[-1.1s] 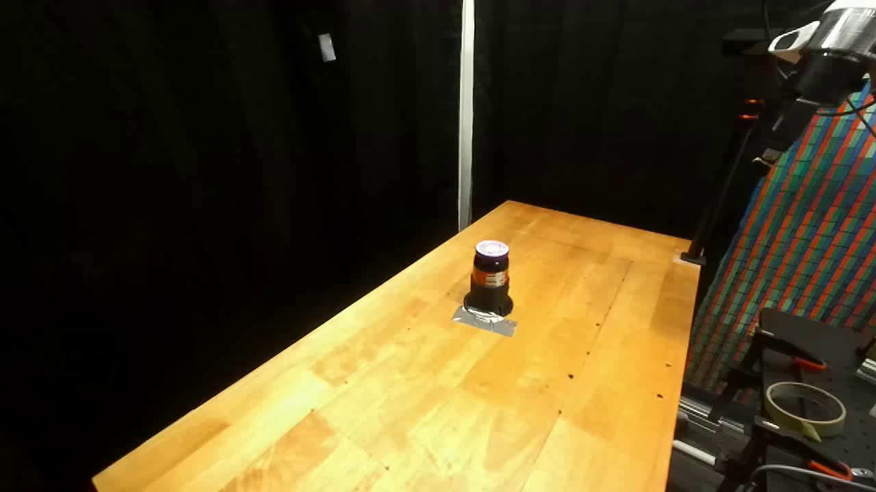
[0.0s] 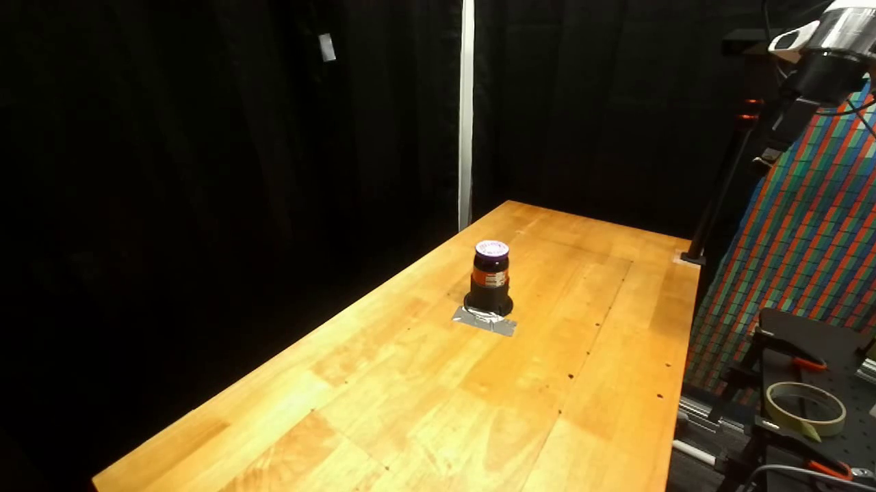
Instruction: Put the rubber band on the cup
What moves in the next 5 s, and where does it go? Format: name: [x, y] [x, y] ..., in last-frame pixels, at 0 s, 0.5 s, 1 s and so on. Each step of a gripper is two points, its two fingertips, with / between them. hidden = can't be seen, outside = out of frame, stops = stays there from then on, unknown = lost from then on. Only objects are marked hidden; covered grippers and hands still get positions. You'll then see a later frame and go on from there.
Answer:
thin beige rubber band: [756, 183] [739, 186] [678, 204] [585, 222] [526, 236] [500, 244] [485, 249] [477, 251] [477, 252] [481, 254] [483, 257]
gripper: [752, 174]/[755, 175] [742, 170]/[744, 178] [688, 180]/[689, 200] [596, 189]/[588, 213] [544, 202]/[530, 222] [511, 216]/[496, 236] [494, 221]/[478, 241] [490, 230]/[473, 249] [490, 239]/[472, 258] [493, 243]/[475, 261] [494, 255]/[476, 274]

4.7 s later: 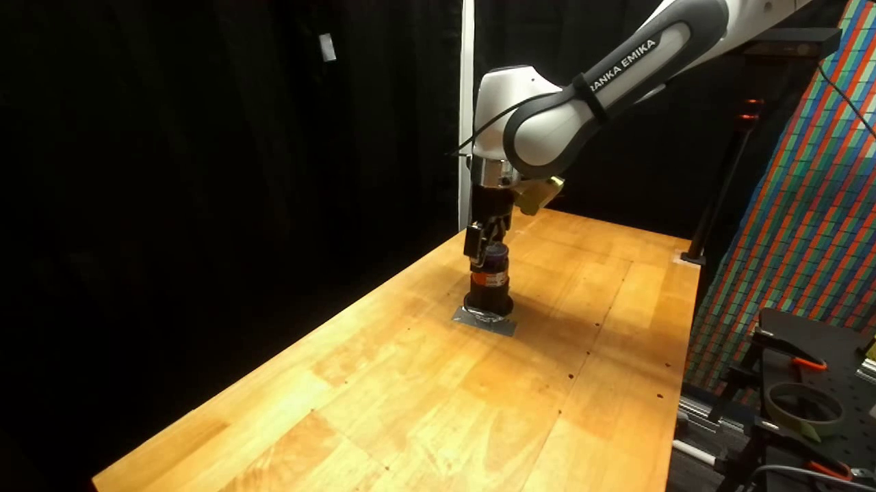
thin beige rubber band: [483, 256] [482, 258] [476, 261] [474, 261] [475, 261] [474, 261] [483, 262] [491, 265] [500, 264] [504, 262] [509, 259]
gripper: [495, 251]/[476, 270] [494, 254]/[476, 273] [487, 252]/[468, 271] [484, 251]/[465, 272] [485, 252]/[466, 273] [484, 250]/[464, 272] [496, 253]/[476, 274] [519, 256]/[500, 278] [536, 259]/[520, 277] [537, 261]/[532, 267] [542, 255]/[541, 255]

